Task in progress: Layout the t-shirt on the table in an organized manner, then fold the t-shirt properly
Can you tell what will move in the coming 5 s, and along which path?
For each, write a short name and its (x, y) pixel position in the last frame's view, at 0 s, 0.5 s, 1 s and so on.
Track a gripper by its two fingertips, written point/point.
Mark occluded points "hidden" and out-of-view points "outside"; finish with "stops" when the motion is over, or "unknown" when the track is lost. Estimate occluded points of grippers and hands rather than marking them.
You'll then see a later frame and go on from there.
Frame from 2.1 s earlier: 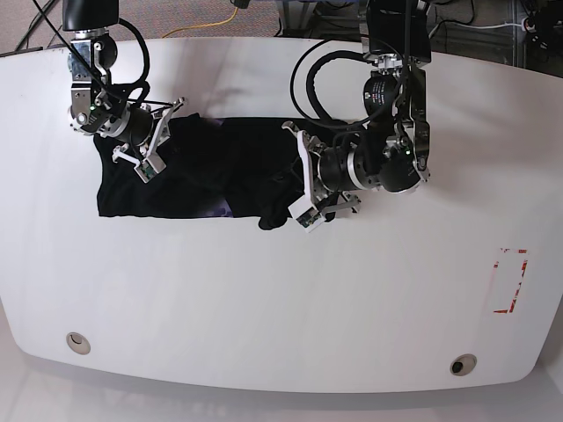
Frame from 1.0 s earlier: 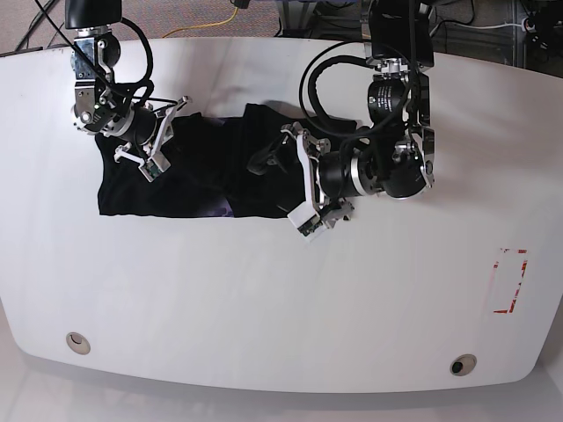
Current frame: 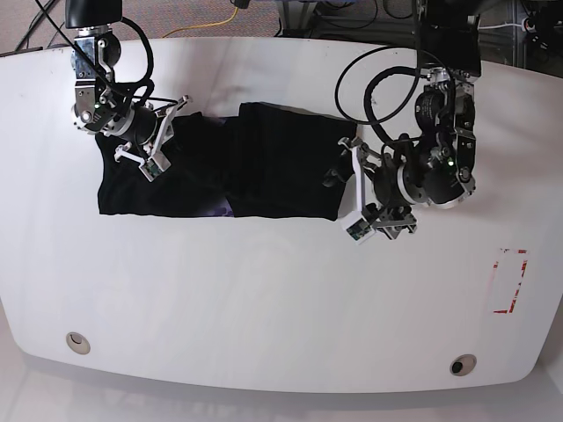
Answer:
robot's left gripper: (348, 217)/(322, 186) (290, 210)/(263, 166) (266, 201)/(238, 160) (249, 184)/(226, 145) (246, 178)/(237, 167) (245, 187)/(244, 186) (249, 213)/(248, 211) (245, 212)/(243, 211) (236, 191)/(235, 189) (233, 187)/(232, 186) (249, 205)/(220, 171)

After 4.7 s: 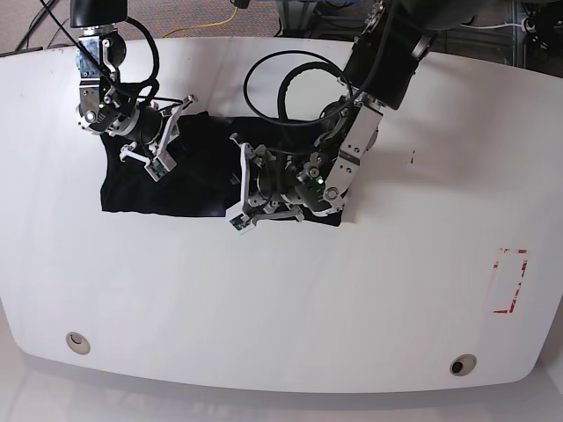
robot's left gripper: (235, 188)/(231, 183) (246, 223)/(213, 183) (301, 248)/(267, 218) (328, 199)/(328, 199) (337, 182)/(337, 182) (329, 181)/(329, 181) (325, 183)/(325, 183) (325, 182)/(325, 181) (328, 180)/(328, 180) (327, 180)/(327, 180) (328, 174)/(328, 174)
robot's right gripper: (194, 147)/(193, 148) (194, 147)/(193, 148) (194, 147)/(193, 147) (194, 147)/(194, 148) (194, 147)/(194, 147) (195, 147)/(194, 147) (199, 149)/(193, 153) (154, 194)/(110, 212) (110, 176)/(78, 168) (121, 164)/(94, 153) (153, 172)/(126, 164)

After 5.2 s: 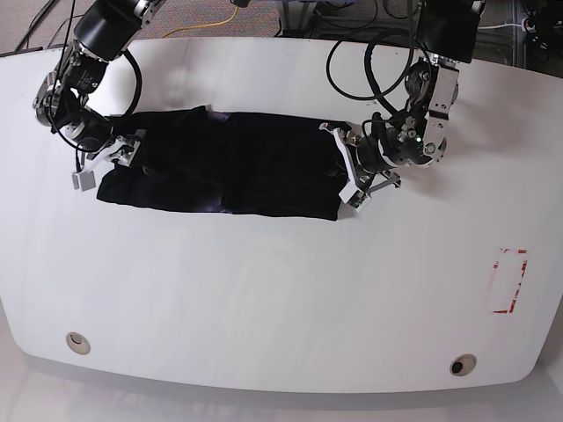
black t-shirt with colourful print: (225, 164) (227, 165) (239, 167) (258, 169) (275, 171) (284, 172) (287, 168) (290, 164) stops
robot's left gripper: (328, 174)/(328, 174) (328, 174)/(328, 174) (328, 174)/(328, 174) (327, 174)/(327, 174) (327, 172)/(327, 172) (327, 169)/(327, 168) (327, 168)/(327, 168) (331, 174)/(331, 174) (383, 209)/(383, 209) (458, 240)/(457, 240) (476, 223)/(476, 223)
robot's right gripper: (160, 174)/(134, 165) (152, 162)/(150, 161) (152, 176)/(149, 176) (214, 180)/(212, 182) (262, 181)/(259, 182) (282, 184)/(280, 186) (311, 175)/(289, 190) (324, 182)/(295, 203) (300, 180)/(271, 203) (259, 199)/(254, 204) (268, 186)/(265, 190)

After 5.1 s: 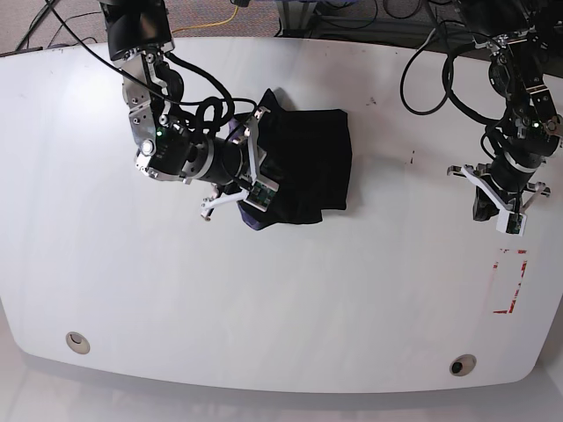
robot's left gripper: (478, 223)/(478, 223) (481, 215)/(480, 215) (480, 210)/(480, 210) (479, 206)/(479, 206) (479, 204)/(479, 204) (479, 202)/(479, 202) (449, 200)/(449, 200) (450, 200)/(449, 200) (369, 199)/(369, 199) (307, 178)/(307, 178) (314, 158)/(314, 158)
robot's right gripper: (275, 181)/(272, 186) (276, 159)/(273, 164) (251, 172)/(248, 176) (267, 155)/(264, 160) (333, 165)/(330, 170) (302, 189)/(299, 194) (285, 190)/(282, 194) (343, 197)/(340, 201) (297, 237)/(294, 241) (275, 228)/(272, 232) (270, 207)/(266, 210)

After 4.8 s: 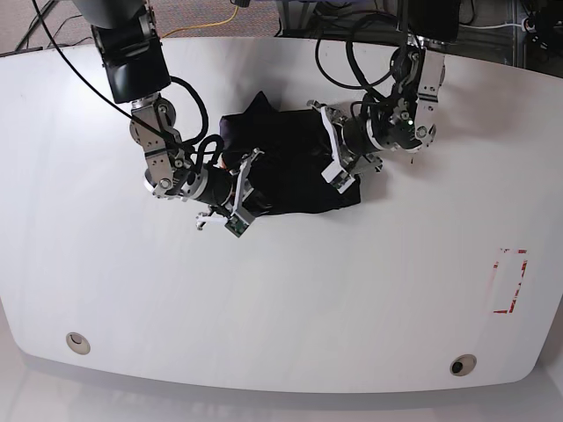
black t-shirt with colourful print: (291, 160) (301, 162) (311, 164) (319, 165) (319, 161) (317, 168) (317, 170) (318, 171) (321, 167) (324, 163) (326, 162)
robot's left gripper: (310, 152)/(310, 152) (328, 167)/(328, 167) (334, 193)/(334, 193) (312, 150)/(312, 150) (314, 127)/(314, 127) (341, 144)/(340, 144) (360, 178)/(360, 178) (354, 187)/(354, 187) (342, 144)/(342, 144) (360, 145)/(360, 145) (353, 158)/(353, 158)
robot's right gripper: (270, 208)/(267, 212) (271, 203)/(267, 206) (250, 231)/(246, 235) (275, 229)/(272, 233) (279, 209)/(275, 212) (268, 174)/(265, 177) (276, 174)/(273, 178) (290, 238)/(286, 241) (298, 234)/(295, 237) (292, 194)/(289, 197) (290, 204)/(286, 207)

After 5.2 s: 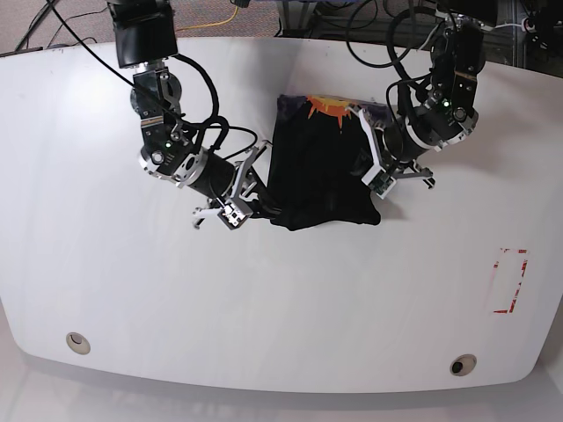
black t-shirt with colourful print: (327, 162) (329, 162) (338, 164) (399, 161) (472, 156) (482, 156) (489, 157) (519, 162) (526, 162) (528, 162) (536, 161)
robot's left gripper: (353, 179)/(353, 178) (293, 192)/(293, 192) (292, 177)/(292, 177) (375, 187)/(375, 187) (445, 177)/(445, 177) (426, 188)/(426, 188) (435, 150)/(435, 150) (499, 140)/(499, 140) (477, 176)/(477, 176) (472, 199)/(472, 199) (499, 199)/(499, 199)
robot's right gripper: (277, 214)/(273, 218) (249, 195)/(245, 199) (197, 204)/(193, 207) (163, 199)/(158, 202) (167, 193)/(163, 196) (169, 195)/(164, 198) (167, 199)/(162, 201) (167, 196)/(162, 199) (169, 198)/(164, 201) (170, 192)/(165, 195) (170, 188)/(165, 190)

